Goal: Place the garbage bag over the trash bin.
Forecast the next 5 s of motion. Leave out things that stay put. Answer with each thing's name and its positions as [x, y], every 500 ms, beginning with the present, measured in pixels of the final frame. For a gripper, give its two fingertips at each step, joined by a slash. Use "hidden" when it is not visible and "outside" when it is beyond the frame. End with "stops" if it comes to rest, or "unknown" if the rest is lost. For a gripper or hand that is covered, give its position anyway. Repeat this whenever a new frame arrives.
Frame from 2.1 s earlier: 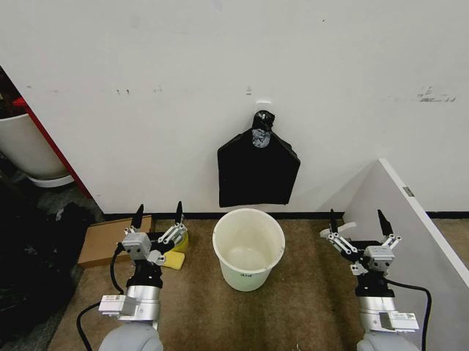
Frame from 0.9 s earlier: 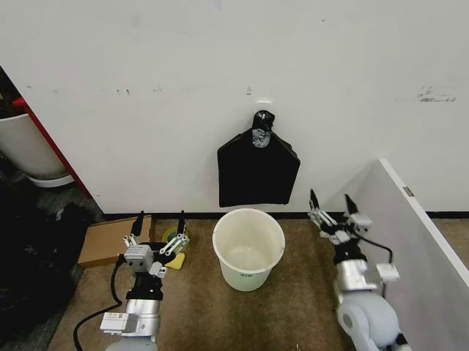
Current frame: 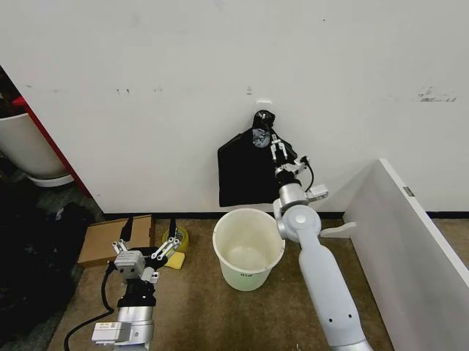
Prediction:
black garbage bag: [258, 165] [258, 165] [258, 165] [259, 165] [259, 170] [259, 178] [259, 179] [259, 176] [259, 176] [260, 177] [263, 178]
robot's right gripper: [273, 148]/[271, 130] [262, 139]/[259, 126] [262, 135]/[261, 132] [266, 147]/[266, 147] [261, 198]/[261, 198] [259, 244]/[258, 244] [262, 240]/[261, 241] [281, 235]/[267, 246] [289, 191]/[266, 195] [277, 193]/[266, 195] [278, 189]/[278, 189]

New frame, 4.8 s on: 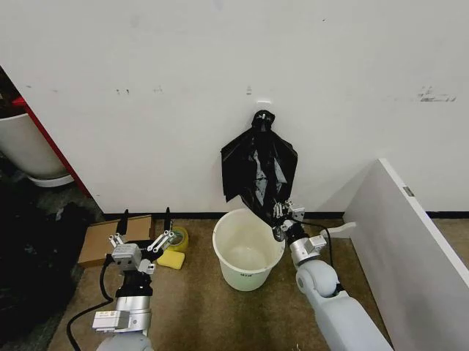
black garbage bag: [262, 178] [265, 178] [263, 175] [262, 174] [261, 174] [259, 176] [256, 181] [254, 186] [249, 199] [251, 212] [253, 225]
robot's left gripper: [129, 213]/[167, 211] [163, 191]/[195, 199] [214, 172]/[239, 184] [231, 178]/[252, 190] [238, 178]/[246, 182] [227, 186]/[227, 186] [212, 196]/[212, 196] [215, 180]/[215, 181] [212, 180]/[212, 180] [221, 196]/[221, 196] [222, 235]/[222, 235]
robot's right gripper: [276, 191]/[273, 192] [282, 183]/[282, 183] [277, 181]/[277, 181] [275, 179]/[275, 179] [274, 180]/[274, 180] [283, 197]/[283, 197] [282, 207]/[282, 207] [287, 192]/[287, 192] [285, 202]/[285, 202] [283, 213]/[283, 213] [291, 246]/[291, 246]

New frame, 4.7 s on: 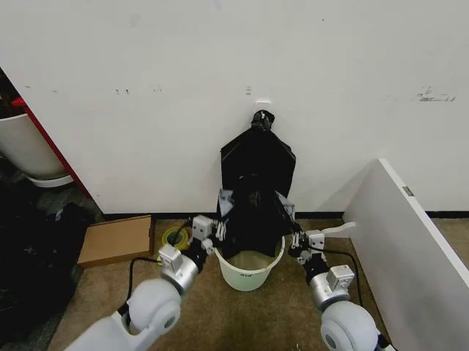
black garbage bag: [255, 216] [251, 231] [247, 246] [244, 257] [246, 254] [246, 255] [241, 259] stops
robot's left gripper: [229, 211]/[229, 211] [215, 238]/[215, 238] [209, 251]/[209, 251] [199, 259]/[199, 259] [200, 259]/[200, 259] [198, 259]/[198, 259] [181, 255]/[195, 260] [153, 256]/[182, 263] [173, 252]/[199, 259] [202, 252]/[222, 273] [196, 249]/[212, 271]
robot's right gripper: [289, 221]/[289, 221] [290, 254]/[290, 254] [286, 273]/[286, 273] [293, 274]/[293, 274] [297, 260]/[297, 260] [296, 259]/[296, 259] [303, 259]/[289, 267] [321, 262]/[293, 273] [321, 251]/[294, 263] [306, 244]/[280, 259] [291, 242]/[265, 260]

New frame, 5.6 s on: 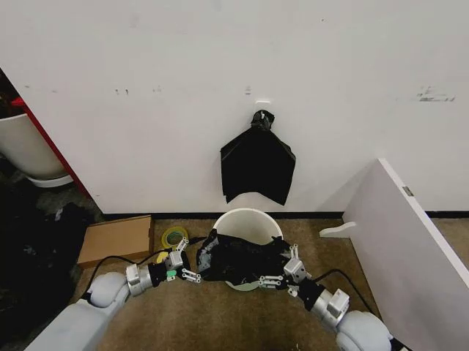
robot's left gripper: [205, 240]/[216, 267] [209, 242]/[219, 270] [209, 240]/[220, 269] [208, 239]/[219, 266] [208, 237]/[219, 265] [208, 237]/[220, 265] [206, 236]/[217, 265] [173, 213]/[192, 235] [164, 208]/[188, 228] [163, 206]/[187, 224] [153, 200]/[179, 214]
robot's right gripper: [270, 239]/[248, 262] [243, 240]/[221, 254] [223, 250]/[207, 259] [216, 253]/[211, 256] [213, 257]/[213, 257] [217, 256]/[208, 261] [227, 240]/[206, 252] [268, 217]/[245, 223] [264, 205]/[248, 218] [262, 214]/[254, 221] [263, 219]/[262, 219]

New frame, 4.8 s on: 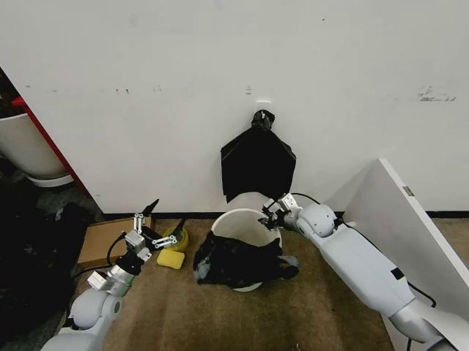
black garbage bag: [242, 261] [233, 251] [237, 254] [236, 248] [236, 244] [235, 247] [235, 247] [236, 247] [237, 243] stops
white plastic trash bin: [246, 249] [248, 246] [259, 257] [257, 255] stops
robot's left gripper: [159, 203]/[184, 220] [154, 199]/[180, 214] [164, 202]/[190, 217] [158, 201]/[184, 216] [158, 202]/[184, 218] [163, 207]/[188, 222] [156, 213]/[183, 225] [153, 214]/[180, 226] [173, 219]/[198, 230] [177, 222]/[199, 225] [195, 241]/[217, 239]
robot's right gripper: [262, 218]/[259, 220] [276, 231]/[275, 231] [290, 256]/[289, 255] [285, 262]/[284, 262] [286, 268]/[278, 262] [289, 238]/[268, 229] [253, 238]/[227, 239] [251, 237]/[235, 237] [252, 237]/[250, 237] stops

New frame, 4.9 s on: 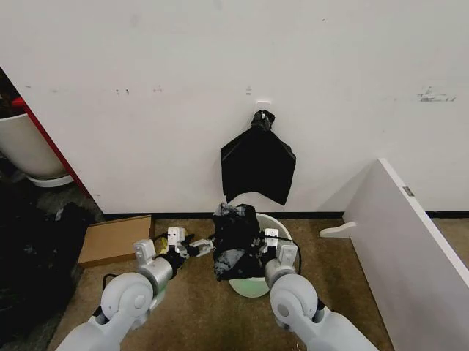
black garbage bag: [239, 243] [240, 241] [240, 242] [241, 242] [242, 239] [239, 229] [237, 219] [235, 210] stops
white plastic trash bin: [256, 254] [256, 254] [256, 254] [256, 254] [254, 253] [244, 245] [234, 237] [227, 229] [230, 220] [233, 212] [233, 212]
robot's left gripper: [193, 234]/[215, 233] [203, 235]/[227, 233] [220, 237]/[243, 235] [221, 240]/[238, 239] [224, 241]/[228, 240] [208, 234]/[209, 234] [213, 231]/[214, 231] [196, 198]/[196, 198] [202, 187]/[202, 187] [205, 190]/[205, 190] [203, 193]/[204, 193]
robot's right gripper: [254, 234]/[254, 234] [257, 232]/[257, 232] [255, 233]/[255, 233] [255, 232]/[255, 232] [256, 228]/[256, 228] [265, 214]/[265, 214] [284, 204]/[284, 204] [280, 225]/[280, 225] [249, 250]/[249, 250] [271, 234]/[261, 238] [273, 250]/[250, 272]

